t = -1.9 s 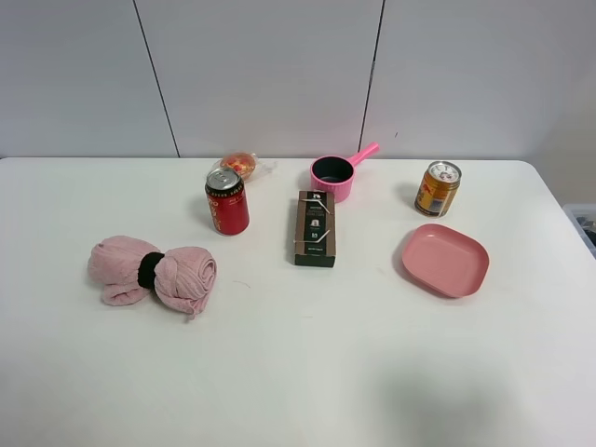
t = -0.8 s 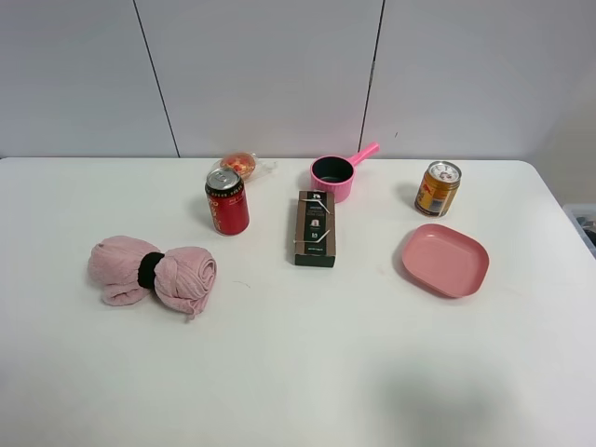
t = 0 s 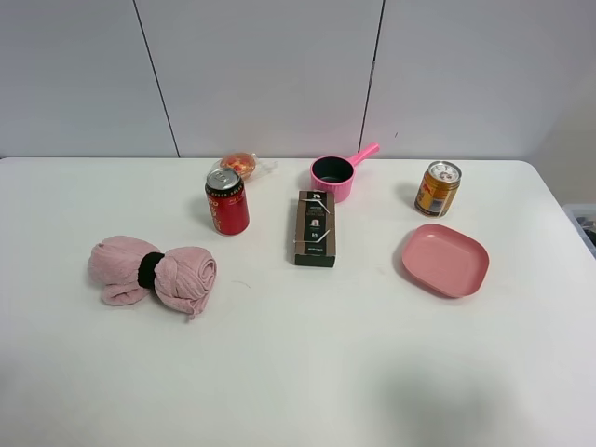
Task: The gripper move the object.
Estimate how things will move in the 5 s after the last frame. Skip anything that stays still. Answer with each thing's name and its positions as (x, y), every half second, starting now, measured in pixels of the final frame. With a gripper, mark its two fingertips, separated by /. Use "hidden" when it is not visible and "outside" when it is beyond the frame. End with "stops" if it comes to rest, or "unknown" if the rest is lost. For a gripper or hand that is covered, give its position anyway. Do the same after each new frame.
red soda can: (226, 201) (226, 201) (226, 201) (226, 201) (226, 201) (226, 201) (226, 201) (226, 195) (245, 180) (318, 220) (344, 265)
black robot gripper: outside (26, 190)/(0, 149) (145, 114)/(126, 70) (212, 145)/(203, 111) (253, 171)/(251, 143) (256, 189)/(256, 164) (257, 204)/(259, 182) (253, 199)/(251, 180) (271, 186)/(270, 163) (347, 240)/(351, 211) (368, 299)/(377, 272)

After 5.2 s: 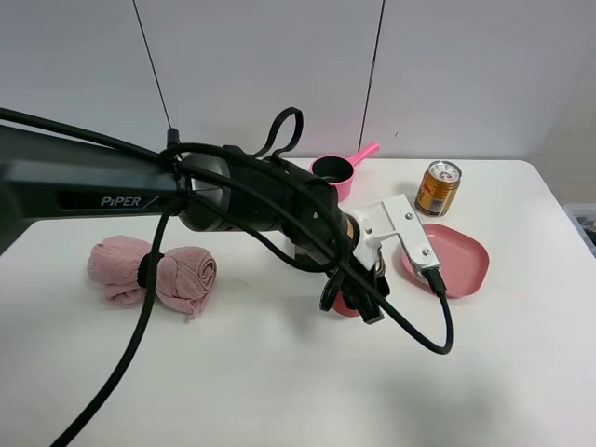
black robot gripper: (374, 318)/(385, 291) (373, 316)/(382, 290) (372, 313)/(381, 288) (374, 294)/(386, 269) (328, 168)/(347, 142) (129, 61)/(122, 32) outside outside outside outside outside

